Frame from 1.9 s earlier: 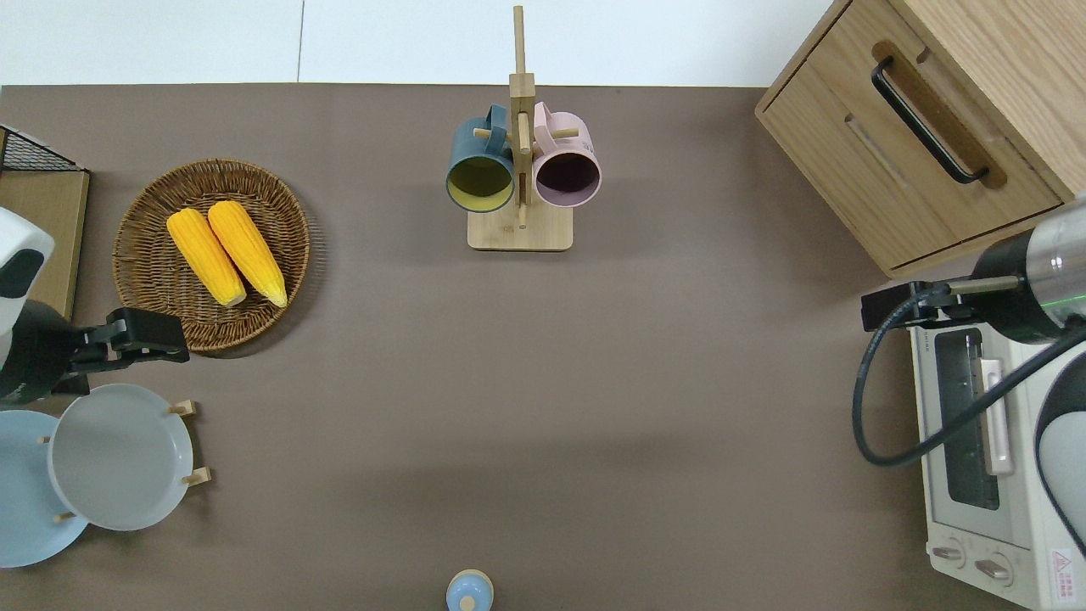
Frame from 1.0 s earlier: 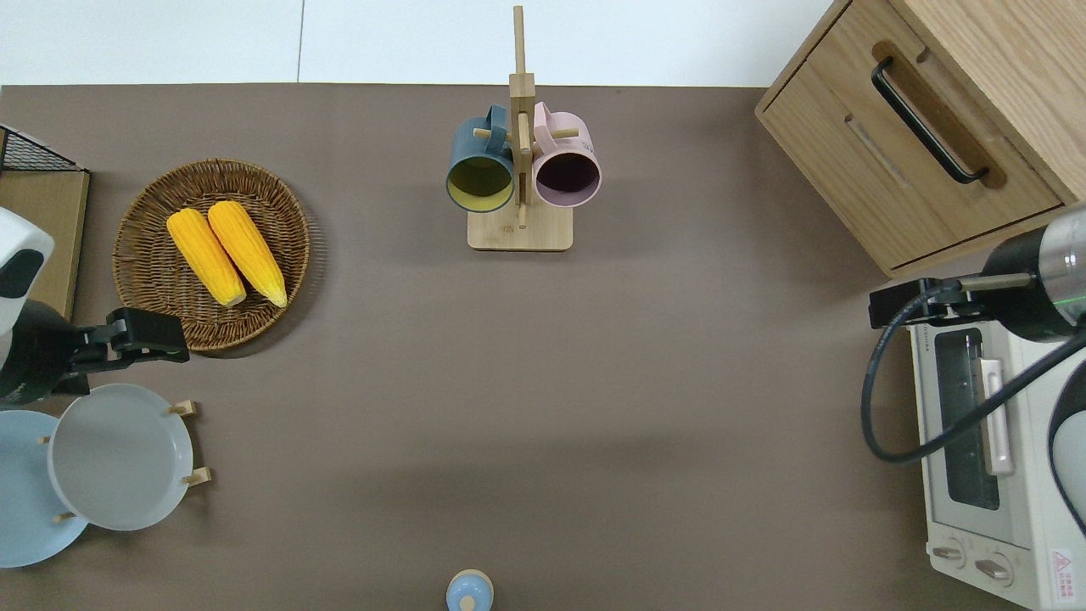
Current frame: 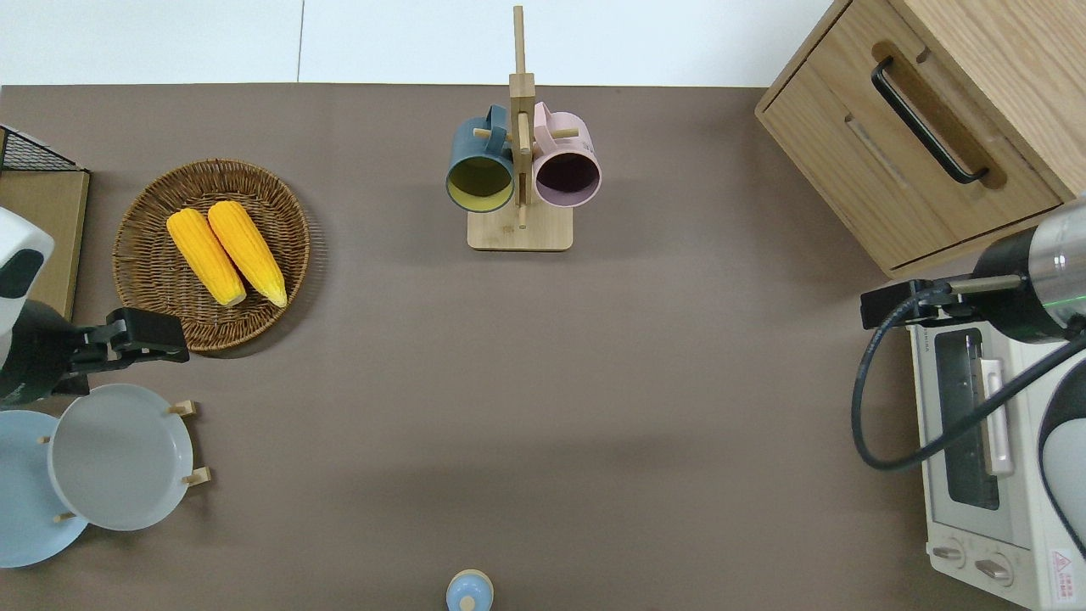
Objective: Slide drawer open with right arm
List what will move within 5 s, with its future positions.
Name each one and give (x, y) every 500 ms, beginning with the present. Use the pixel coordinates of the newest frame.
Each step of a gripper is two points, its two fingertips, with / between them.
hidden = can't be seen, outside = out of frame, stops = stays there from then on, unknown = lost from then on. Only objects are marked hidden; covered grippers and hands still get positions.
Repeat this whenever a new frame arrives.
robot's right gripper: (968, 311)/(873, 317) (969, 311)/(873, 317) (965, 311)/(870, 318) (965, 311)/(869, 318) (976, 308)/(876, 317) (972, 293)/(863, 315) (961, 242)/(860, 274) (937, 217)/(847, 251) (910, 201)/(830, 235) (885, 190)/(815, 227) (879, 173)/(818, 213)

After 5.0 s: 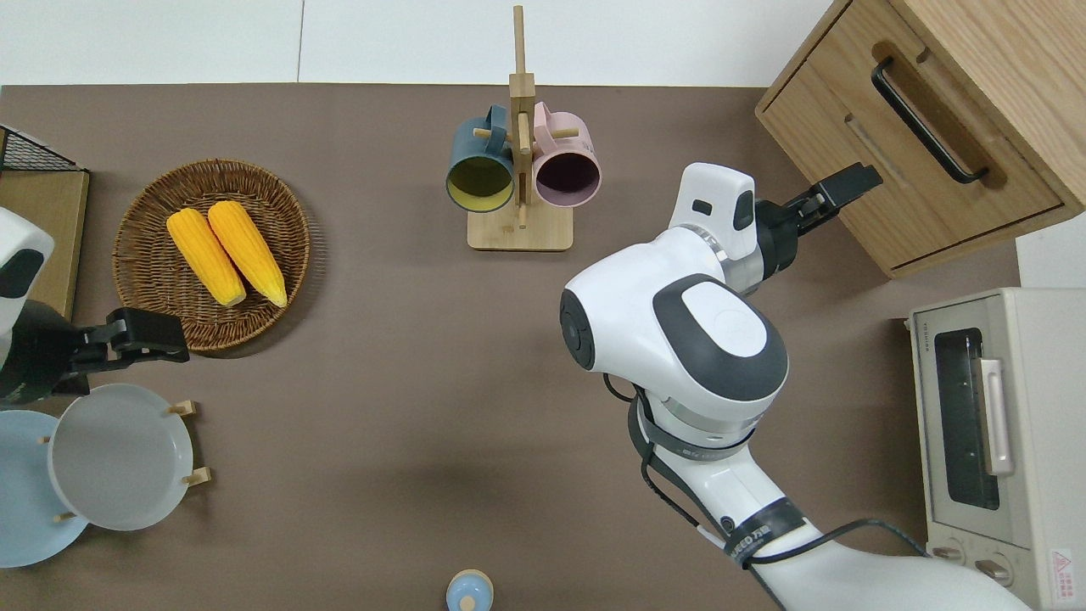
wooden drawer with black handle: (1023, 59) (1023, 59) (1023, 59) (1023, 59) (1023, 59) (1023, 59) (1023, 59) (1012, 68) (986, 85) (959, 105) (926, 126)
small green packet: hidden hidden hidden hidden hidden hidden hidden hidden (952, 136) (925, 154) (892, 177)
robot's right gripper: (879, 173)/(818, 213) (896, 152)/(838, 194) (908, 132)/(853, 176) (935, 107)/(881, 153) (949, 93)/(903, 134) (946, 97)/(921, 119) (934, 106)/(923, 115) (919, 116)/(908, 125) (887, 138)/(877, 147) (852, 163)/(842, 171) (817, 187)/(808, 194)

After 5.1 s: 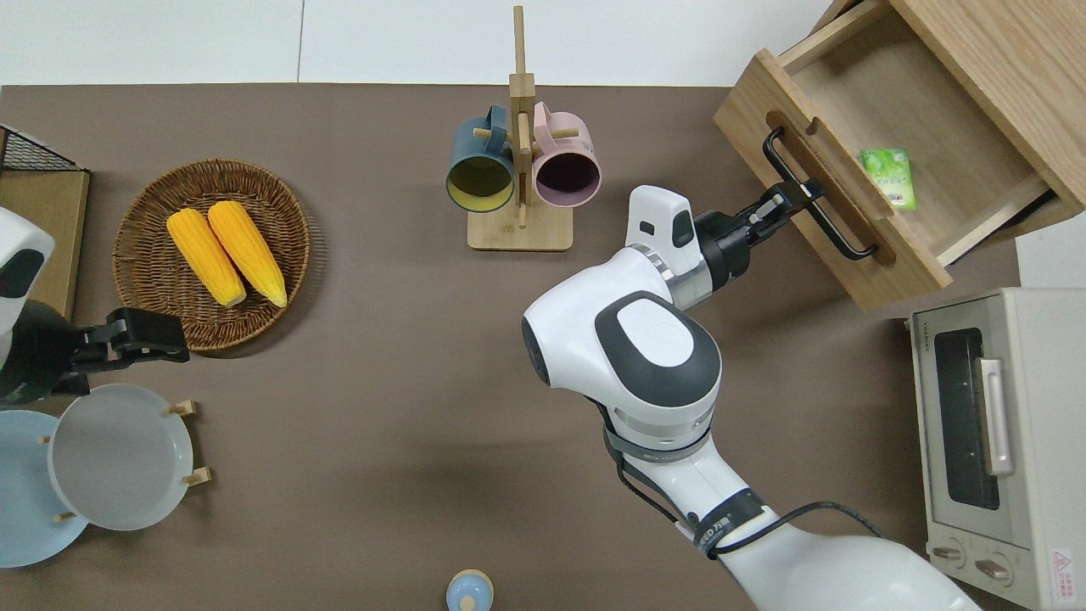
wooden drawer with black handle: (921, 129) (874, 164) (850, 183) stops
small green packet: (887, 180) (840, 215) (816, 236) stops
robot's right gripper: (812, 190)/(804, 197) (780, 215)/(771, 223) (746, 244)/(739, 252) (741, 251)/(730, 262) (747, 241)/(709, 278) (724, 251)/(688, 288) (711, 286)/(666, 323) (748, 315)/(670, 350) (809, 331)/(714, 360) (888, 328)/(787, 345) (943, 315)/(847, 318)

